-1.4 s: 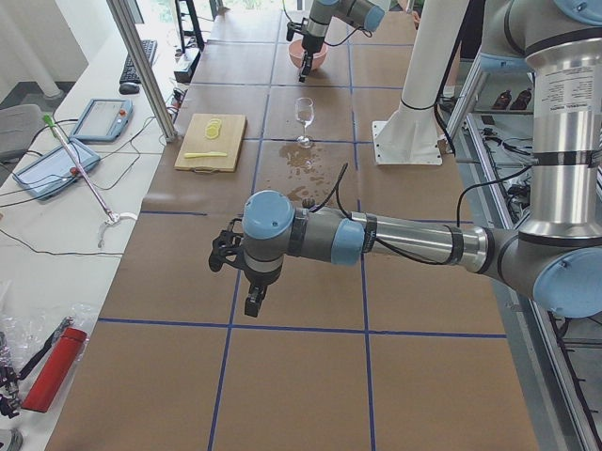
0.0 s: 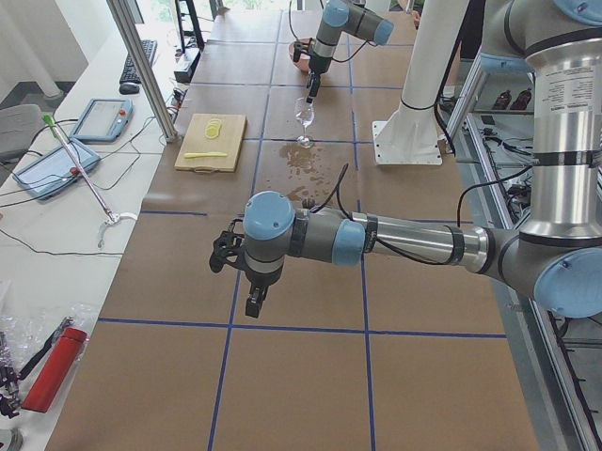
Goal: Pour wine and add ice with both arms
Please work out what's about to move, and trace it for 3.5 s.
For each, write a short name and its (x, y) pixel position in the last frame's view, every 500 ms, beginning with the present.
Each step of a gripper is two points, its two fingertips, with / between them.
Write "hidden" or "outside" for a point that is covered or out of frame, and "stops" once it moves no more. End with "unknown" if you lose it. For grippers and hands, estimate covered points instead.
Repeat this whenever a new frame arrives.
robot's right gripper: (309, 103)/(309, 90) (307, 100)/(307, 87) (300, 78)/(300, 65) (292, 49)/(289, 37) (293, 21)/(287, 10) (303, 5)/outside (315, 5)/outside (319, 5)/outside

